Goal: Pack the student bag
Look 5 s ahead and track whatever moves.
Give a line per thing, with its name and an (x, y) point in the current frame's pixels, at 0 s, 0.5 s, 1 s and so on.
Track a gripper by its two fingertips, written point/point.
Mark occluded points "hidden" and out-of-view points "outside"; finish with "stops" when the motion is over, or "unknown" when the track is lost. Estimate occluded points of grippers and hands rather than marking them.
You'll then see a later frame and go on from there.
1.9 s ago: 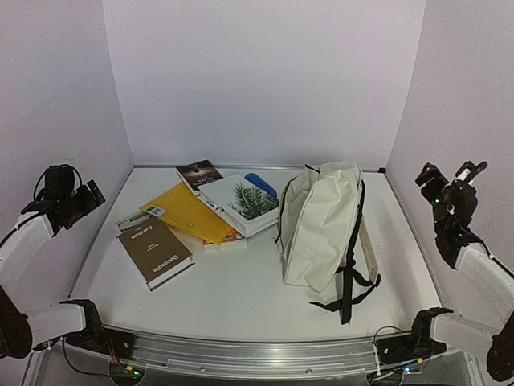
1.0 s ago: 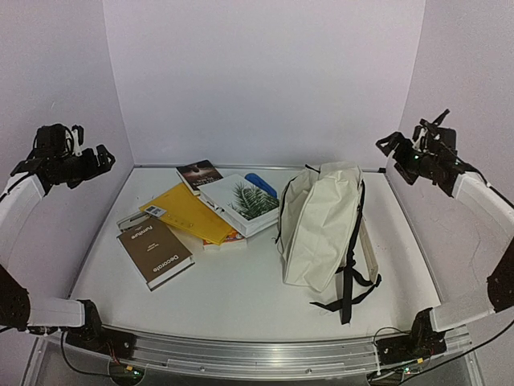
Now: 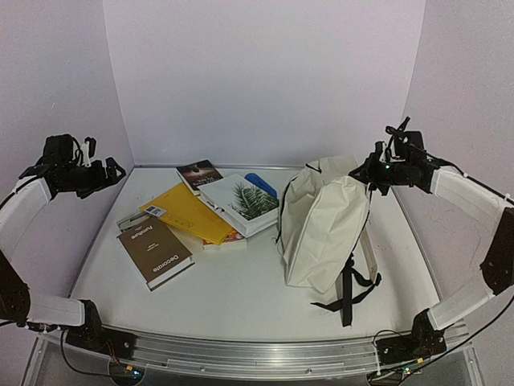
cream backpack: (326, 225) (303, 226) (280, 227) (291, 243) (327, 242) (327, 242) (324, 243) (323, 243) (323, 243) (324, 241) (312, 249)
left gripper: (126, 173)/(119, 181) (128, 173)/(120, 181) (130, 172)/(122, 181) (130, 172)/(122, 181) (131, 174)/(123, 182) (132, 175)/(124, 183) (133, 177)/(124, 184) (133, 177)/(124, 185) (133, 179)/(125, 187) (134, 182)/(125, 188) (143, 185)/(132, 192)
right gripper: (349, 174)/(352, 177) (322, 171)/(324, 174) (296, 168)/(297, 172) (305, 183)/(307, 187) (349, 151)/(353, 160) (323, 199)/(351, 211) (320, 197)/(346, 211) (318, 200)/(342, 221) (314, 208)/(332, 225) (319, 209)/(327, 216) (318, 217)/(321, 220)

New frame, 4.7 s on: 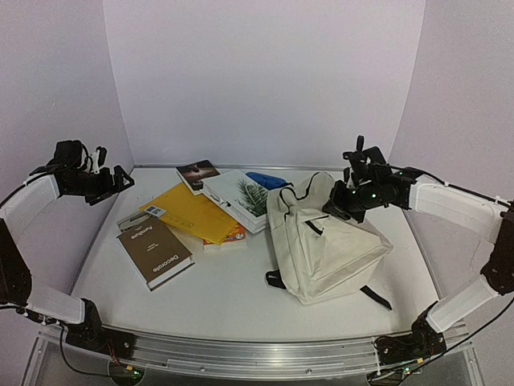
cream backpack: (324, 240) (304, 255) (289, 266) (288, 270) (292, 274) (310, 275) stops
left gripper: (134, 183)/(125, 189) (149, 186)/(136, 194) (173, 194)/(157, 201) (222, 211)/(205, 217) (263, 232)/(245, 235) (280, 253)/(260, 256) (273, 230)/(254, 235) (281, 212)/(267, 217) (289, 216)/(278, 220) (291, 221)/(282, 224) (291, 222)/(282, 225)
right gripper: (323, 208)/(327, 211) (314, 223)/(318, 226) (312, 232)/(315, 237) (328, 227)/(329, 238) (339, 222)/(338, 236) (329, 209)/(332, 216) (313, 182)/(320, 191) (294, 198)/(303, 206) (305, 217)/(316, 225) stops

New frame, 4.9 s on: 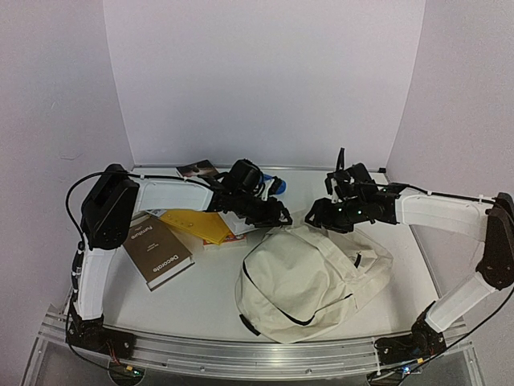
cream backpack: (311, 275) (311, 275) (311, 275) (311, 274) (312, 270) (314, 265) (316, 260) (316, 258) (315, 259) stops
left gripper: (292, 222)/(282, 225) (289, 220)/(281, 223) (286, 218)/(281, 221) (282, 217)/(279, 219) (271, 219)/(268, 222) (260, 219)/(258, 221) (252, 221)/(250, 223) (249, 222)/(247, 224) (245, 218)/(239, 222) (230, 210)/(216, 219) (219, 214)/(200, 225)
right gripper: (305, 220)/(316, 227) (302, 222)/(311, 228) (298, 225)/(305, 229) (296, 227)/(301, 230) (303, 224)/(307, 226) (310, 221)/(313, 223) (311, 216)/(314, 219) (313, 212)/(315, 215) (304, 188)/(311, 199) (274, 201)/(287, 213) (246, 223)/(256, 233)

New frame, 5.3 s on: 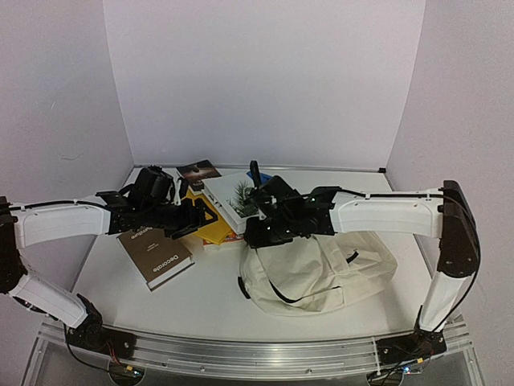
left gripper: (218, 218)/(198, 229) (218, 218)/(198, 229) (221, 221)/(200, 233) (249, 222)/(231, 231) (262, 224)/(249, 232) (259, 231)/(254, 234) (259, 233)/(257, 235) (265, 228)/(261, 232) (269, 225)/(265, 229) (268, 215)/(257, 221) (270, 221)/(259, 226)
right gripper: (245, 238)/(251, 246) (247, 238)/(252, 245) (247, 240)/(250, 246) (252, 246)/(254, 251) (257, 247)/(259, 252) (257, 247)/(259, 252) (258, 250)/(261, 254) (262, 246)/(264, 251) (264, 244)/(267, 249) (263, 248)/(266, 252) (263, 249)/(266, 254)

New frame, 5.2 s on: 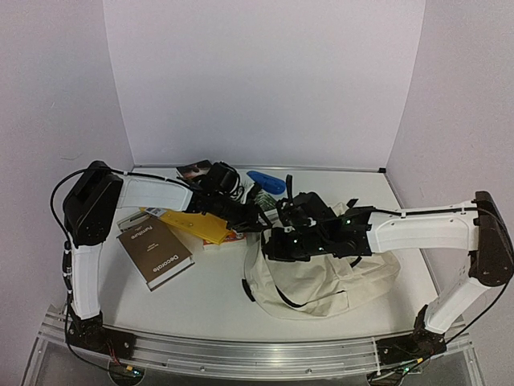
cream backpack: (319, 264) (319, 264) (318, 256) (317, 251) (317, 251) (317, 251) (317, 251) (318, 251) (317, 249) (314, 246) (308, 245)
white palm leaf book: (243, 202) (243, 202) (244, 200) (245, 197) (245, 196) (245, 196) (245, 196) (245, 196) (244, 194) (243, 189) (242, 187)
left gripper: (272, 226)/(263, 231) (270, 226)/(267, 229) (274, 209)/(272, 211) (277, 197)/(274, 200) (267, 202)/(253, 208) (264, 232)/(244, 239) (274, 246)/(257, 252) (278, 244)/(267, 249) (269, 242)/(266, 244) (257, 230)/(254, 232) (248, 225)/(244, 228)
right gripper: (263, 249)/(266, 254) (264, 251)/(267, 256) (270, 263)/(272, 267) (274, 270)/(277, 274) (276, 265)/(279, 269) stops

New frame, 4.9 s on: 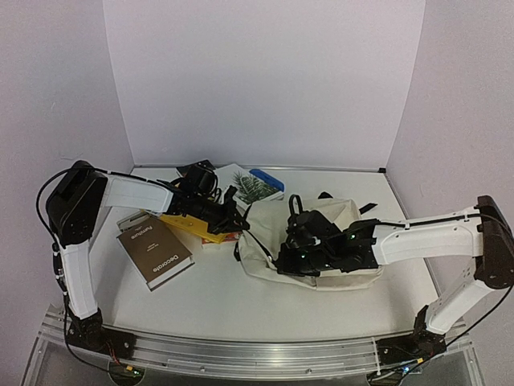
cream backpack: (309, 244) (305, 247) (304, 249) (305, 248) (303, 248) (295, 248) (290, 247) (293, 243) (306, 237) (307, 240) (307, 243)
small orange book: (222, 231) (218, 229) (218, 228) (218, 228) (216, 228) (211, 226) (206, 225) stops
left gripper: (250, 226)/(247, 228) (242, 219)/(233, 228) (252, 229)/(232, 241) (256, 243)/(241, 251) (246, 246)/(244, 248) (234, 240)/(231, 243) (229, 237)/(226, 240) (234, 237)/(231, 240) (254, 244)/(251, 246) (243, 228)/(234, 235) (231, 212)/(217, 224)
right gripper: (274, 262)/(276, 266) (273, 265)/(276, 269) (270, 267)/(272, 271) (270, 268)/(272, 272) (274, 267)/(276, 271) (276, 266)/(278, 270) (285, 266)/(286, 270) (299, 265)/(301, 269) (317, 257)/(320, 260) (292, 248)/(294, 252) (266, 239)/(269, 244)

